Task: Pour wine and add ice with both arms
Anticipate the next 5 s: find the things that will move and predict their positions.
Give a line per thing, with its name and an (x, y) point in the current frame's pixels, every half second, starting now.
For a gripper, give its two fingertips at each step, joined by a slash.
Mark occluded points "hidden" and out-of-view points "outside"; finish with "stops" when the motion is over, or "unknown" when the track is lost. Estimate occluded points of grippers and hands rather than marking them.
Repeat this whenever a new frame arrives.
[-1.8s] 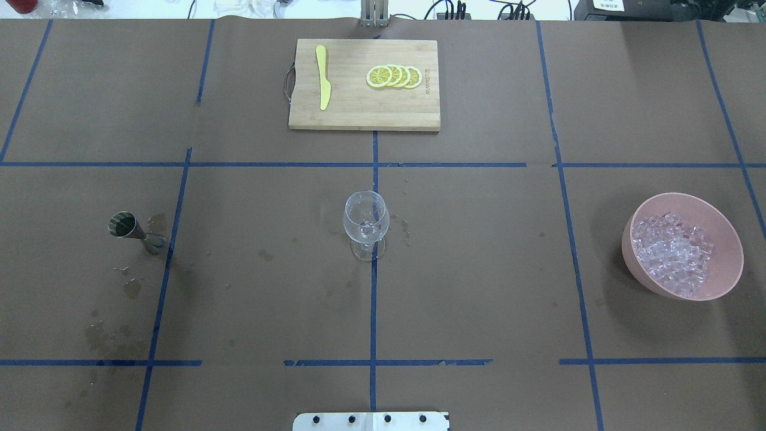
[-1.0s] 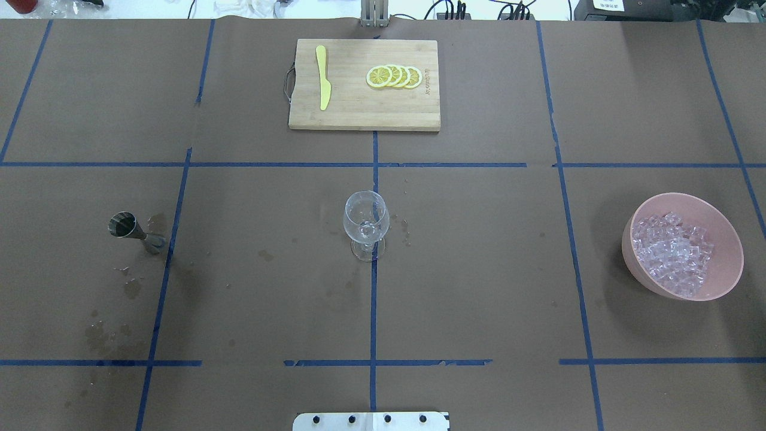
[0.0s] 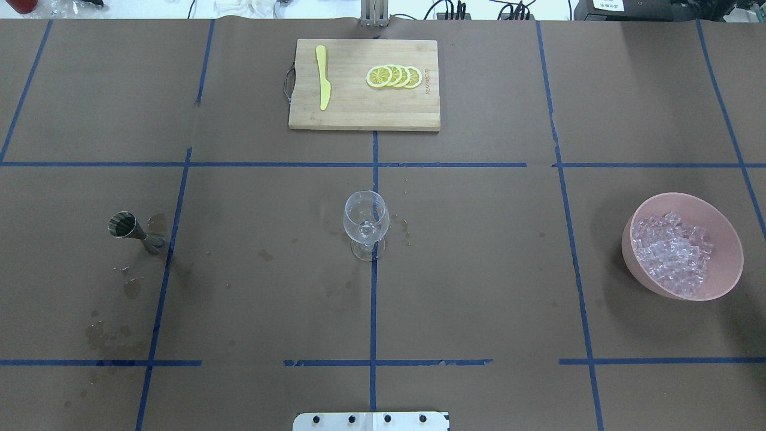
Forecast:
robot's left gripper: outside outside (41, 134)/(85, 152) (86, 181)/(132, 194) (101, 213)/(147, 223) (108, 220)/(153, 229) (126, 227)/(161, 233) (139, 229)/(154, 232) (140, 229)/(152, 232) (138, 227)/(148, 229) (144, 213)/(155, 218)

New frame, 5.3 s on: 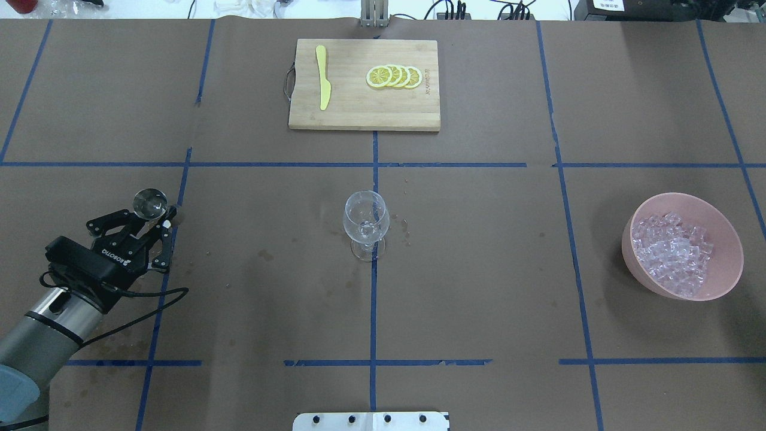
steel jigger: (158, 213) (198, 203) (252, 195) (274, 191) (295, 186) (311, 176) (324, 173) (323, 182) (323, 182) (324, 175) (325, 173)
robot's left gripper: (163, 202)/(174, 208) (216, 191)/(227, 198) (255, 189)/(265, 196) (275, 182)/(285, 190) (294, 181)/(304, 189) (309, 168)/(319, 176) (315, 164)/(323, 174) (317, 170)/(323, 180) (320, 163)/(324, 173) (323, 159)/(324, 169) (325, 158)/(324, 167)

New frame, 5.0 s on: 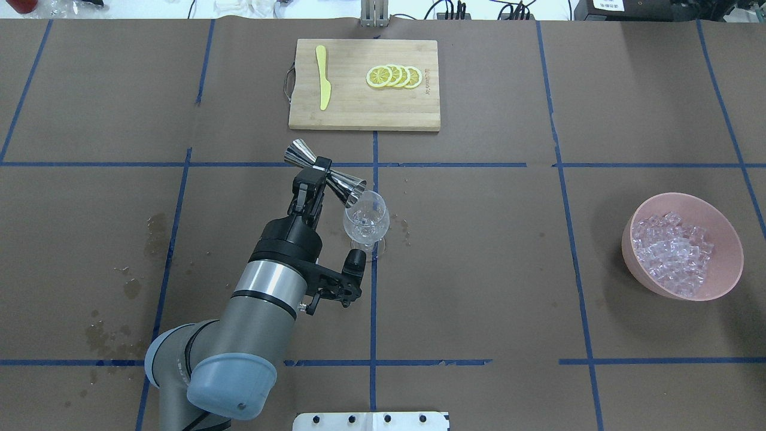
steel jigger: (326, 172) (322, 166) (312, 175) (258, 189) (196, 201) (149, 210) (125, 219) (132, 226) (138, 234) (141, 240) (140, 242)
robot's left gripper: (325, 158)/(324, 167) (322, 150)/(324, 160) (308, 159)/(316, 170) (255, 179)/(265, 188) (186, 204)/(196, 208) (134, 212)/(145, 215) (128, 213)/(139, 216) (135, 222)/(145, 225) (141, 231)/(151, 234) (145, 236)/(154, 239) (134, 235)/(165, 245)

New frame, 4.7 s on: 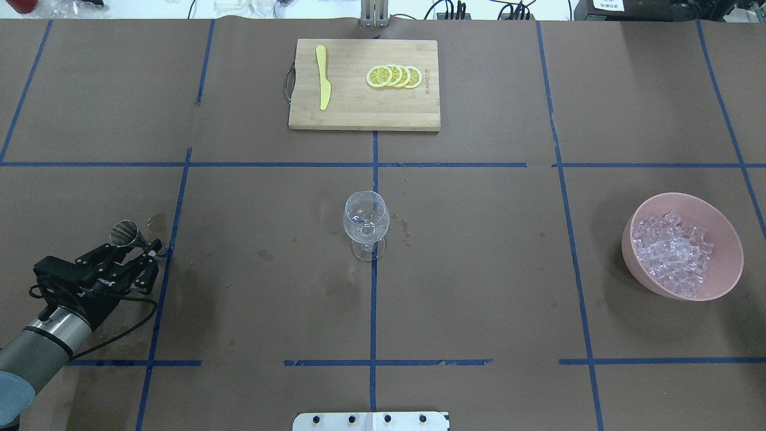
robot's left gripper: (143, 236)/(158, 241) (124, 233)/(166, 246) (89, 212)/(133, 219) (72, 192)/(119, 201) (53, 127)/(102, 146) (1, 54)/(56, 82) outside outside outside outside outside
robot's right gripper: outside outside outside outside outside outside outside outside outside outside (748, 168)/outside

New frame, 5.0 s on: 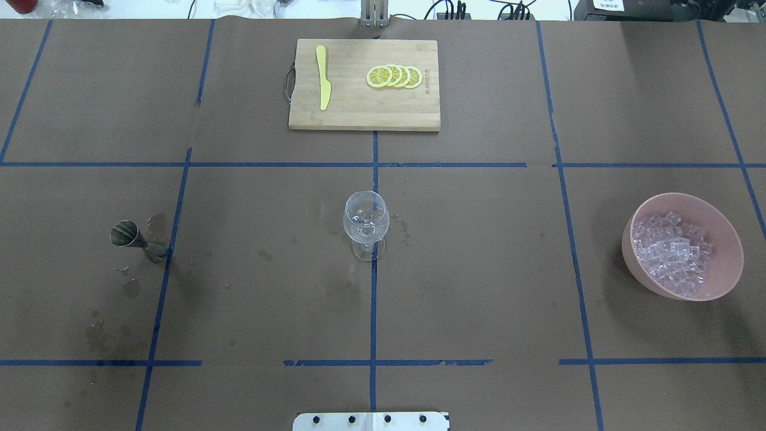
clear ice cube: (661, 250) (661, 250) (661, 250) (661, 250) (660, 249) (648, 236) (637, 222) (607, 204) hidden hidden hidden
robot's right gripper: (744, 171)/outside (714, 214)/(756, 209) (678, 226)/(711, 225) (665, 236)/(698, 234) (661, 245)/(691, 242) (668, 245)/(682, 243) (650, 226)/(663, 225) (565, 187)/(579, 186) (447, 190)/(463, 190) (378, 193)/(394, 194) (359, 196)/(376, 196)

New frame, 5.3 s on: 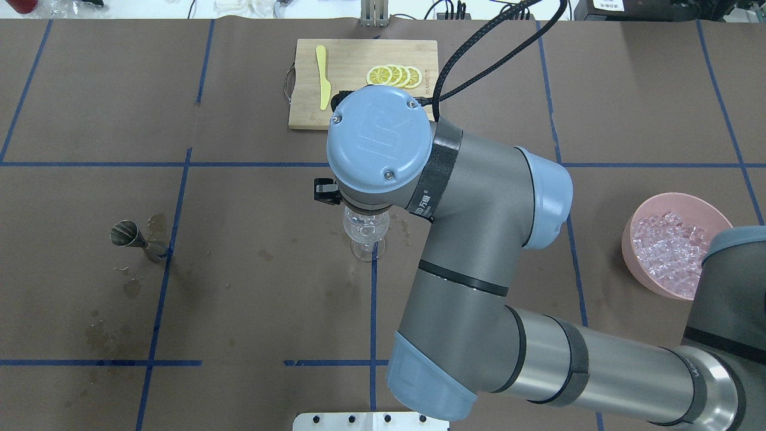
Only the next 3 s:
robot's right gripper: (354, 200)/(376, 200) (335, 203)/(393, 202) (400, 166)/(456, 160) (577, 127)/(626, 108) (755, 158)/outside outside outside

